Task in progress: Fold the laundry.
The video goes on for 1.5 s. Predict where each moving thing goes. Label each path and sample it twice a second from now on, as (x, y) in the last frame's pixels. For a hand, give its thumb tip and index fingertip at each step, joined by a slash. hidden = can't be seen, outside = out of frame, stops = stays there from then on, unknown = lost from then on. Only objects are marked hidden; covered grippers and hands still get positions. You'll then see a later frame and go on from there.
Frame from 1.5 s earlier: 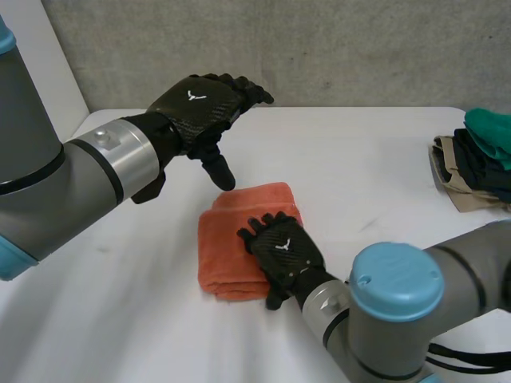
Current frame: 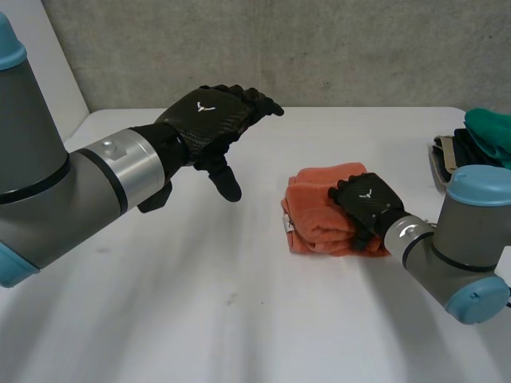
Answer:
orange towel: (334, 211) (334, 211) (332, 202) (395, 109)
right robot hand: (358, 247)/(331, 192) (357, 249)/(332, 192) (354, 227)/(335, 185) (421, 124)/(402, 79)

